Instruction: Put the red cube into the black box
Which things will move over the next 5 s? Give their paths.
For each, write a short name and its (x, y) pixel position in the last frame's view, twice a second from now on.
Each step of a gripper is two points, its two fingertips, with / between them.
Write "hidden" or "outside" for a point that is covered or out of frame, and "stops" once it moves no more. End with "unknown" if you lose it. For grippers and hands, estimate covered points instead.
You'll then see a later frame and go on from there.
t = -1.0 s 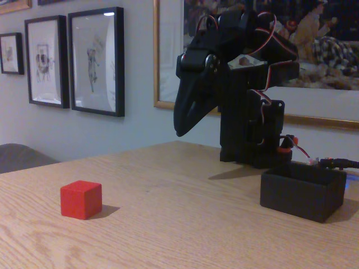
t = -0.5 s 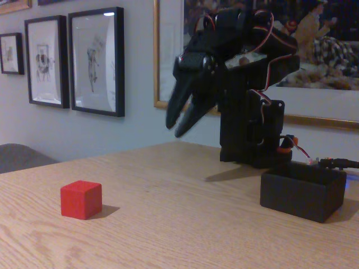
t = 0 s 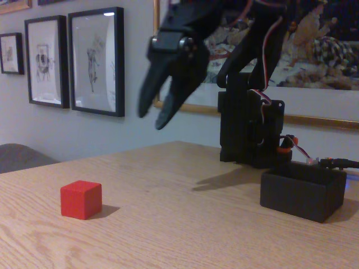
red cube: (81, 200) (81, 200) (81, 200) (80, 199) (119, 169) (224, 101) (297, 134) (294, 161) (307, 187) (311, 192) (311, 192)
black robot gripper: (141, 117)/(159, 129) (76, 150)/(112, 155) (59, 183)/(97, 179) (71, 208)/(102, 197) (118, 184)/(133, 175) (235, 117)/(224, 110) (315, 151)/(297, 141) (314, 177)/(297, 164) (294, 154)/(282, 145) (184, 123)/(188, 126) (170, 126)/(173, 129)

